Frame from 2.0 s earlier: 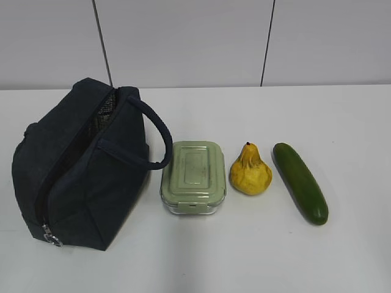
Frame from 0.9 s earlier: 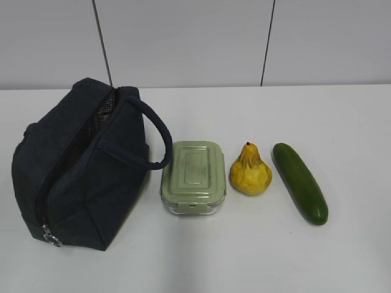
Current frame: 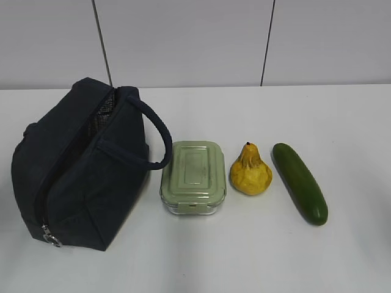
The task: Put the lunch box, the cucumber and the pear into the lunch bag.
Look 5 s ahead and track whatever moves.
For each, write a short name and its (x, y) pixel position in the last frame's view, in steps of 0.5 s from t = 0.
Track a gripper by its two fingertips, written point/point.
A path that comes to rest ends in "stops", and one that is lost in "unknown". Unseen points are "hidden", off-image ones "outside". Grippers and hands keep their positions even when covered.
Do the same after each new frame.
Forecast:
dark blue lunch bag: (84, 165) (84, 165) (84, 165) (84, 164) (84, 164) (84, 164) (84, 164) (84, 164) (88, 163) (95, 162) (98, 162)
green cucumber: (301, 183) (301, 183) (301, 183) (301, 183) (301, 183) (301, 183) (301, 183) (301, 183) (250, 104) (121, 59) (101, 92)
robot's left gripper: outside (18, 130)/(35, 134) (10, 136)/(30, 144) (32, 156)/(51, 162) (47, 156)/(47, 156) (47, 156)/(47, 156) (47, 156)/(47, 156) (47, 156)/(47, 156) (48, 156)/(48, 156) (66, 151)/(66, 151) (66, 152)/(66, 152)
robot's right gripper: outside outside (363, 160)/outside (341, 143)/(368, 141) (324, 163)/(348, 163) (304, 169)/(331, 162) (290, 175)/(315, 170) (288, 197)/(310, 192) (261, 113)/(282, 112) (84, 56)/(112, 63) (79, 118)/(103, 119)

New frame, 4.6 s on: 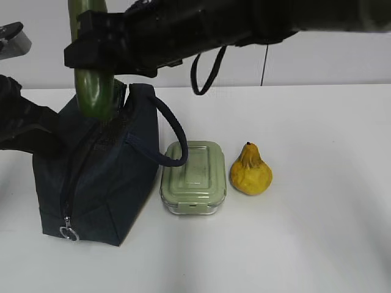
yellow pear: (250, 172) (250, 172) (250, 172) (250, 172) (251, 172) (253, 161) (211, 109) (115, 79) (105, 131) (97, 161) hidden
green cucumber: (92, 54) (104, 101) (116, 148) hidden hidden hidden hidden hidden hidden hidden hidden
robot's right gripper: (71, 58)/(99, 65) (80, 127)/(104, 126) (86, 131)/(117, 120) (201, 109)/(230, 98) (231, 157)/(258, 143) (241, 167)/(254, 160) (228, 89)/(239, 85) (108, 58)/(120, 58) (103, 111)/(125, 105) (195, 100)/(217, 103) (211, 154)/(230, 162)

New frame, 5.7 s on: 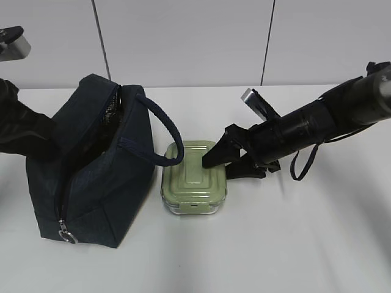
green-lidded lunch box: (194, 178) (193, 180) (198, 104) (139, 63) (123, 102) (123, 139) (102, 142) hidden (97, 165) hidden (94, 165)
robot's right gripper: (202, 164)/(220, 174) (203, 173)/(214, 181) (241, 102)/(251, 112) (127, 34)/(144, 46) (127, 101)/(144, 105) (135, 139)/(153, 140) (94, 127)/(118, 129) (94, 125)/(121, 124) (125, 135)/(151, 132) (120, 96)/(147, 93) (110, 128)/(137, 128)

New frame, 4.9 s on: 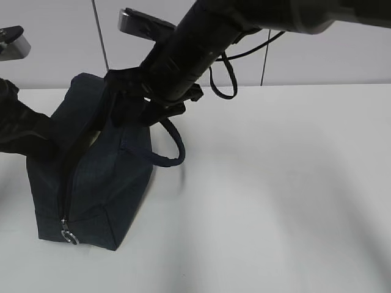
dark blue lunch bag: (92, 162) (97, 160) (127, 157) (172, 159) (177, 164) stops
green-lidded lunch box: (94, 165) (98, 164) (127, 163) (167, 162) hidden hidden hidden hidden hidden hidden hidden
robot's left gripper: (60, 154)/(60, 154) (60, 154)/(60, 154) (92, 155)/(92, 155) (134, 144)/(134, 144) (127, 143)/(141, 145) (108, 101)/(124, 104) (66, 129)/(84, 135) (42, 151)/(60, 159) stops
robot's right gripper: (111, 124)/(138, 124) (124, 139)/(128, 139) (163, 127)/(163, 127) (193, 132)/(194, 132) (181, 131)/(206, 129) (203, 79)/(227, 72) (191, 145)/(214, 127) (174, 245)/(196, 218) (154, 268)/(174, 249) (149, 272)/(167, 255) (137, 270)/(152, 256)

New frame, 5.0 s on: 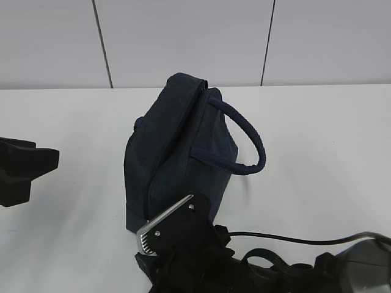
robot's left gripper: (42, 152)/(59, 159) (42, 152)/(60, 158) (43, 152)/(60, 158) (43, 152)/(59, 158) (43, 152)/(59, 158) (42, 150)/(58, 155) (44, 155)/(56, 161) (74, 177)/(83, 187) (90, 163)/(97, 170) (95, 170)/(100, 183) (109, 164)/(114, 176)
robot's right gripper: (137, 270)/(152, 256) (141, 260)/(155, 249) (140, 257)/(155, 246) (145, 252)/(155, 245) (153, 255)/(153, 255) (145, 245)/(145, 245) (145, 220)/(145, 219) (136, 208)/(136, 208) (134, 210)/(135, 210) (134, 214)/(135, 213) (134, 214)/(135, 214)

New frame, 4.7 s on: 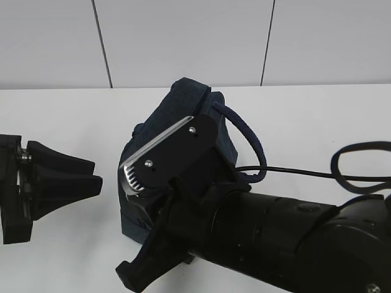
robot's left gripper: (98, 173)/(103, 185) (121, 165)/(126, 177) (126, 170)/(132, 180) (137, 182)/(138, 184) (139, 186)/(139, 186) (141, 187)/(141, 187) (143, 187)/(143, 187) (143, 184)/(143, 184) (142, 182)/(142, 182) (140, 189)/(140, 189) (140, 191)/(140, 191)
robot's right gripper: (134, 214)/(135, 214) (134, 214)/(135, 214) (134, 214)/(135, 214) (134, 214)/(135, 214) (135, 201)/(136, 201) (146, 163)/(146, 163) (173, 145)/(173, 144) (162, 119)/(163, 119) (178, 120)/(178, 119) (172, 127)/(173, 127) (168, 123)/(168, 123)

